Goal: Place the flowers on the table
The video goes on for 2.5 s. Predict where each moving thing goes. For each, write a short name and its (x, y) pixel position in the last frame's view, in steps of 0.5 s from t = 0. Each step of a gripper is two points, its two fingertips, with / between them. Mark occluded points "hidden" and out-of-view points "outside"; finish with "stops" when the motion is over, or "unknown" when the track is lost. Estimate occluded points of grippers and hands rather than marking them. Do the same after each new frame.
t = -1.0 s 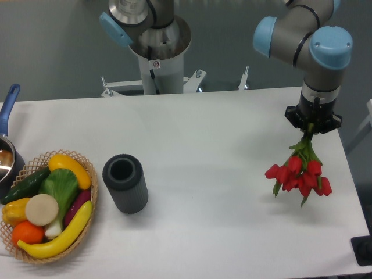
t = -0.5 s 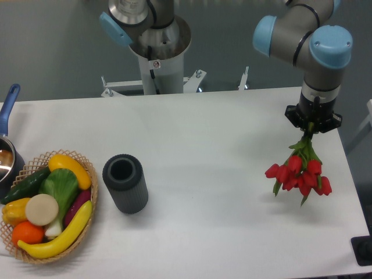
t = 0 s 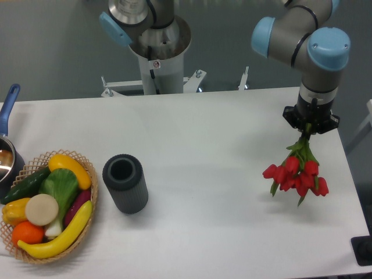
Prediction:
red tulip bouquet: (298, 164) (284, 175) (271, 181) stops
black robot gripper: (303, 133)/(310, 135) (291, 145)/(298, 146) (279, 151)/(286, 153) (281, 144)/(299, 148) (284, 137)/(313, 144) (285, 131)/(323, 140)

